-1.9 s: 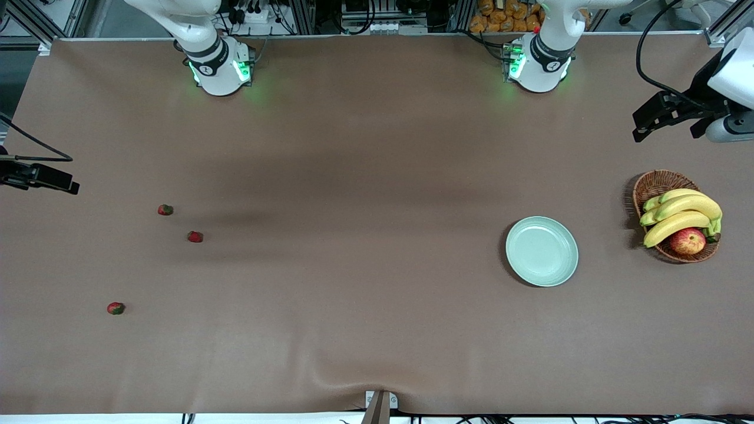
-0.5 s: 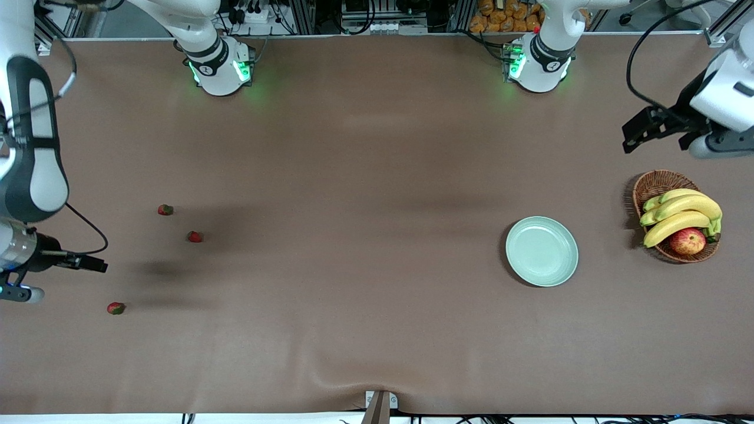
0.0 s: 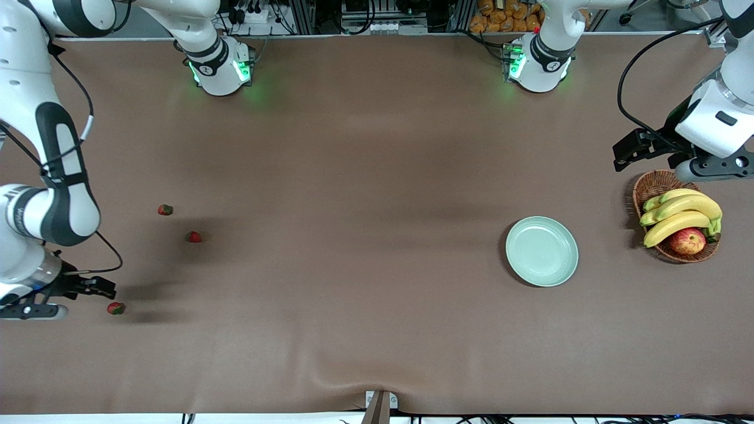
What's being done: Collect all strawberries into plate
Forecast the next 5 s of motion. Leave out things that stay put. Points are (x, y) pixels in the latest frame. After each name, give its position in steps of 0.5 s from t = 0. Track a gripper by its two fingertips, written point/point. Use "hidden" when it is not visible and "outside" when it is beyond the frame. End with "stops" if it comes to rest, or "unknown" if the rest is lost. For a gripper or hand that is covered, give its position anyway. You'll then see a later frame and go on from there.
red strawberry: (115, 309) (115, 309) (115, 309) (115, 309) (115, 311) hidden hidden hidden hidden hidden (439, 184)
robot's left gripper: (618, 168)/(667, 165) (619, 172)/(669, 169) (612, 180)/(660, 177) (605, 182)/(652, 180) (605, 183)/(652, 181) (606, 184)/(653, 181) (604, 184)/(650, 182) (596, 188)/(642, 186) (565, 195)/(610, 192) (528, 200)/(569, 197) (491, 203)/(530, 198)
robot's right gripper: (77, 296)/(112, 296) (97, 302)/(130, 301) (94, 307)/(128, 303) (105, 308)/(126, 304) (109, 310)/(121, 308) (155, 314)/(166, 313) (257, 273)/(268, 275) (354, 223)/(364, 226) (409, 213)/(418, 216) (421, 195)/(437, 198) (381, 216)/(409, 224)

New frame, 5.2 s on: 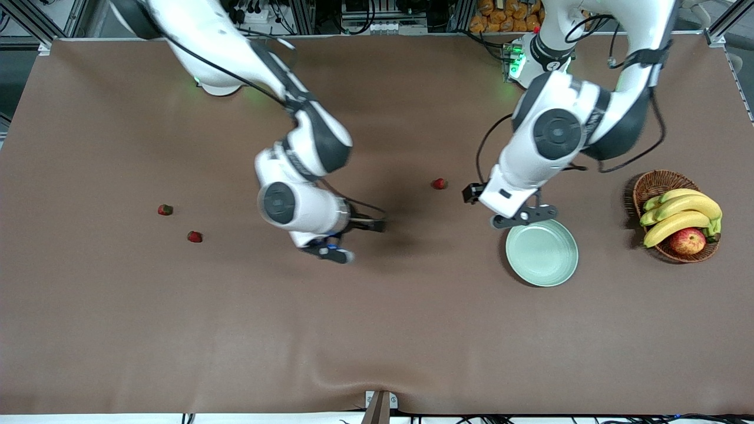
red strawberry: (439, 184) hidden hidden hidden hidden hidden hidden hidden (529, 247) hidden (517, 241)
red strawberry: (194, 237) (194, 237) (194, 237) (194, 237) hidden hidden hidden hidden hidden hidden (394, 220)
robot's left gripper: (474, 201)/(511, 194) (442, 193)/(473, 181) (434, 192)/(457, 174) (435, 196)/(451, 175) (438, 193)/(446, 182) (440, 203)/(446, 195) (509, 238)/(518, 232) (538, 250)/(547, 245) (531, 259)/(558, 246) (486, 245)/(513, 229) (442, 230)/(468, 213)
robot's right gripper: (351, 217)/(381, 225) (245, 218)/(280, 223) (180, 211)/(215, 211) (176, 217)/(207, 217) (172, 239)/(202, 238) (180, 244)/(205, 243) (189, 243)/(200, 241) (240, 256)/(251, 254) (342, 230)/(352, 229) (384, 218)/(395, 218) (345, 233)/(370, 236)

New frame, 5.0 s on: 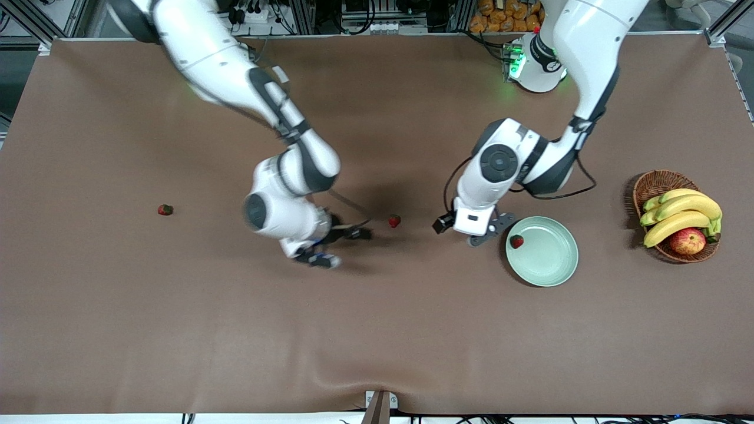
red strawberry: (394, 220) hidden hidden hidden hidden hidden hidden hidden (541, 259) hidden (550, 274)
red strawberry with green top: (165, 210) hidden (165, 210) (165, 210) (165, 210) hidden hidden hidden hidden hidden (404, 213)
robot's left gripper: (441, 230)/(467, 213) (386, 225)/(412, 209) (385, 227)/(409, 221) (383, 224)/(406, 219) (388, 223)/(401, 220) (395, 232)/(405, 229) (466, 242)/(476, 239) (519, 243)/(529, 239) (537, 252)/(564, 244) (499, 248)/(531, 237) (454, 236)/(484, 223)
robot's right gripper: (342, 234)/(367, 237) (201, 246)/(231, 252) (146, 231)/(177, 234) (143, 217)/(171, 218) (152, 211)/(170, 210) (155, 207)/(168, 207) (158, 222)/(169, 222) (262, 226)/(273, 227) (365, 212)/(374, 214) (400, 202)/(409, 204) (383, 219)/(403, 226)

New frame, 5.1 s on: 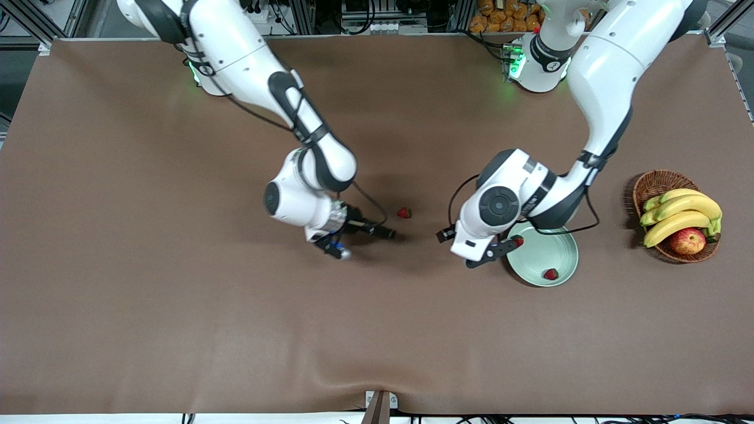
red strawberry with green top: (404, 213) (401, 207) hidden hidden hidden hidden hidden hidden hidden (545, 233) (548, 232)
robot's left gripper: (447, 236)/(477, 223) (395, 223)/(421, 208) (386, 216)/(410, 198) (388, 212)/(409, 200) (389, 212)/(405, 204) (391, 210)/(400, 206) (424, 234)/(434, 230) (500, 255)/(510, 251) (537, 258)/(555, 254) (559, 252)/(599, 243) (594, 217)/(641, 209)
robot's right gripper: (374, 224)/(394, 233) (295, 243)/(316, 253) (179, 226)/(210, 232) (102, 193)/(140, 199) (30, 170)/(76, 174) (17, 157)/(66, 160) (30, 158)/(76, 160) (44, 167)/(89, 168) (44, 168)/(89, 170) (38, 168)/(84, 169) (34, 159)/(81, 160)

